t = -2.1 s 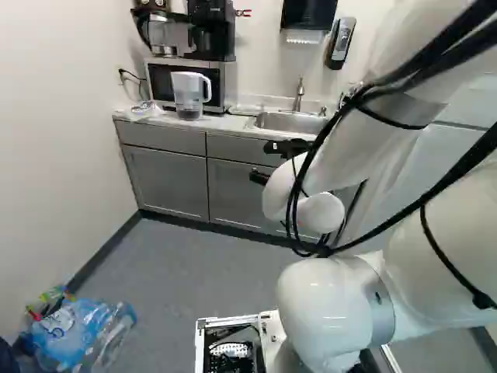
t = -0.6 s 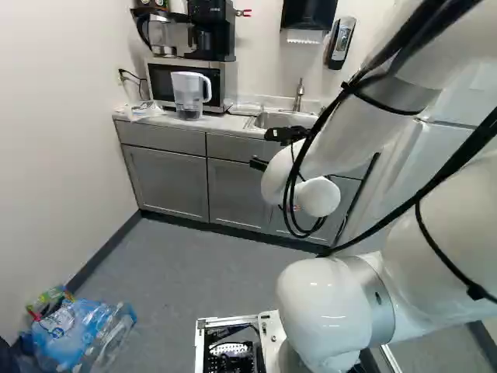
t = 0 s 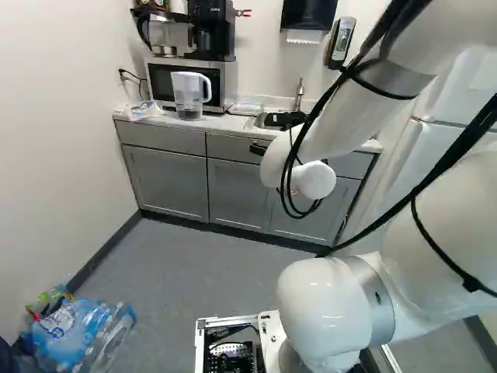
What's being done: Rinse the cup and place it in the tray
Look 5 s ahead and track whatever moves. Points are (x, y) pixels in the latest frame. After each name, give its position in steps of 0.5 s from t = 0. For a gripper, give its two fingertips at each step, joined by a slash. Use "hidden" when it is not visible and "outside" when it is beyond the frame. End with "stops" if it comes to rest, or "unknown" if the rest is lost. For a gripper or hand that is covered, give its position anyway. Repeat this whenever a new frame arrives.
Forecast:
black robot gripper: (255, 146)/(286, 152) (255, 135)/(286, 140) (255, 127)/(286, 132) (255, 119)/(286, 123) (255, 111)/(287, 115) (255, 105)/(287, 109) (256, 100)/(287, 103) (256, 94)/(288, 98) (256, 87)/(288, 91) (257, 80)/(289, 84) (257, 73)/(289, 77)

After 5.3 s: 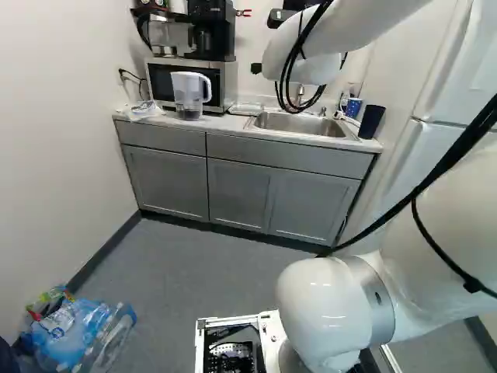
dark blue cup: (371, 122) (371, 122) (371, 122) (371, 122) (376, 124) (367, 124) (349, 123) (335, 121) (327, 122) (336, 125) (342, 128)
metal faucet handle: (301, 83) (301, 83) (301, 83) (301, 83) (301, 84) (287, 83) (266, 82) (247, 82) (234, 82) (237, 84) (238, 85)
black robot gripper: (257, 69)/(290, 72) (258, 59)/(290, 62) stops

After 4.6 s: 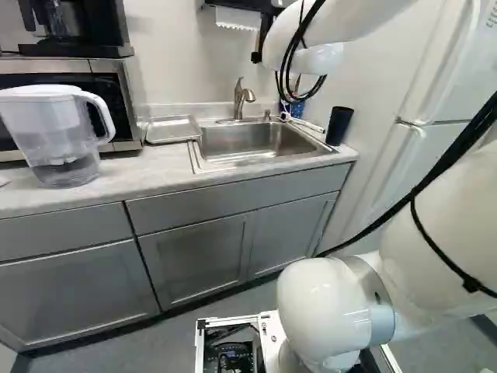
black robot gripper: (258, 59)/(290, 62) (258, 59)/(290, 62) (258, 59)/(290, 62) (256, 60)/(288, 62) (254, 63)/(284, 65) (248, 70)/(276, 72) (243, 76)/(268, 78) (238, 83)/(262, 85) stops

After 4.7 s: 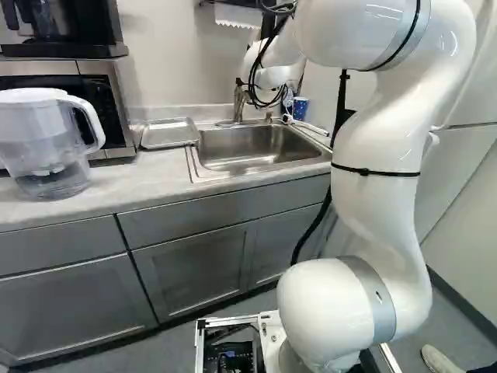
black robot gripper: (239, 82)/(262, 83) (240, 79)/(262, 80) (240, 76)/(263, 78) (242, 77)/(265, 78) (245, 77)/(269, 79) (248, 77)/(273, 79) (252, 78)/(278, 80) (254, 79)/(281, 81) (254, 80)/(283, 82) (250, 86)/(280, 88) (247, 103)/(277, 106)

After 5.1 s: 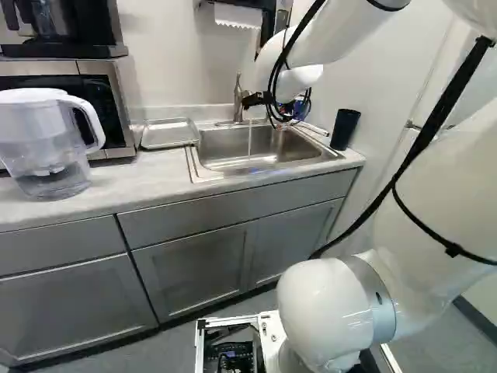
black robot gripper: (246, 107)/(276, 110) (247, 126)/(277, 129) (250, 138)/(280, 138) (247, 133)/(277, 134) (245, 127)/(273, 130) (243, 118)/(269, 125) (247, 109)/(267, 123) (258, 105)/(274, 122) (269, 100)/(281, 120) (282, 99)/(290, 120) (294, 99)/(302, 120)

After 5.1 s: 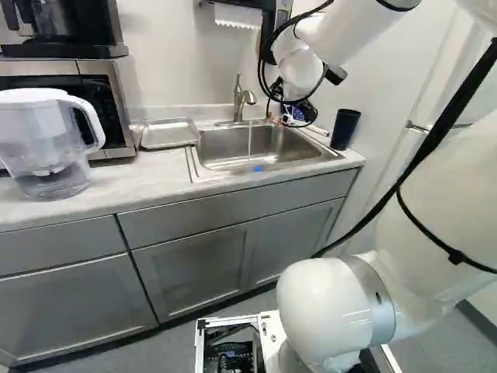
black robot gripper: (297, 99)/(305, 120) (311, 101)/(318, 120) (325, 106)/(328, 125) (335, 113)/(335, 131) (343, 123)/(342, 141) (348, 124)/(346, 142) (348, 122)/(346, 138) (350, 119)/(348, 135) (353, 117)/(351, 132) (353, 119)/(351, 129) (354, 118)/(352, 127)

